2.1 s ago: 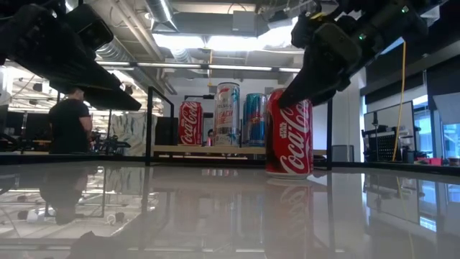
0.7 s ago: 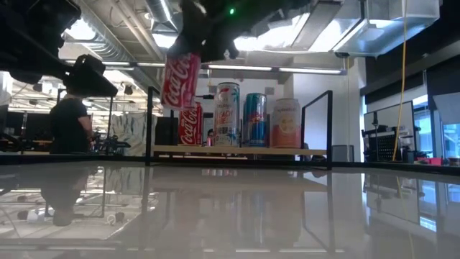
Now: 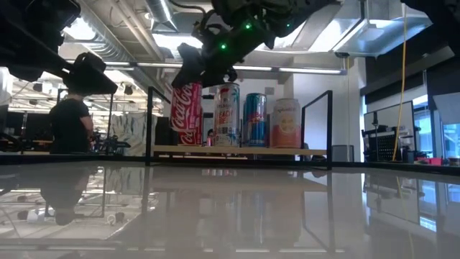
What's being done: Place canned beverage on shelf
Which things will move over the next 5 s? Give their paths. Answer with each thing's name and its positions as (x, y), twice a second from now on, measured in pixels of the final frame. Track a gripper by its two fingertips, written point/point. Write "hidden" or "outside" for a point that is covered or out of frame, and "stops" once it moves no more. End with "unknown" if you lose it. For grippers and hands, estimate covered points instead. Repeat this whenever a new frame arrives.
red Coca-Cola can: (185, 105) (183, 106) (180, 104) (182, 109) (182, 119) stops
robot's right gripper: (176, 84)/(191, 88) (176, 90)/(190, 92) (170, 83)/(186, 86) (171, 92)/(187, 95) (171, 101)/(189, 103) (172, 100)/(191, 102) (171, 100)/(190, 103) (169, 99)/(191, 103) (171, 96)/(192, 97) (173, 71)/(193, 74) (171, 107)/(180, 107)

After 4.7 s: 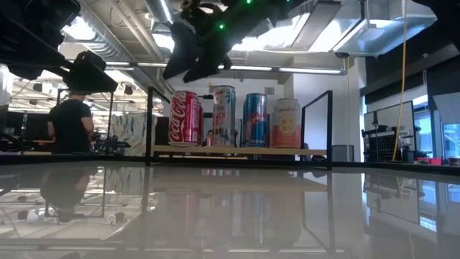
robot's left gripper: (115, 87)/(64, 63) (115, 87)/(64, 63) (115, 87)/(64, 63) (116, 85)/(64, 61) (122, 66)/(78, 30) (131, 60)/(123, 51) (119, 80)/(118, 79) (118, 73)/(118, 73) (117, 65)/(117, 65) (114, 64)/(113, 64) (119, 67)/(119, 67)
robot's right gripper: (168, 78)/(186, 82) (174, 111)/(178, 110) (176, 106)/(178, 106) (175, 103)/(178, 102) (179, 55)/(181, 55) (226, 38)/(227, 41) (289, 32)/(288, 36) (326, 56)/(325, 60) (352, 74)/(350, 78) (357, 90)/(355, 93) (359, 95)/(356, 98)

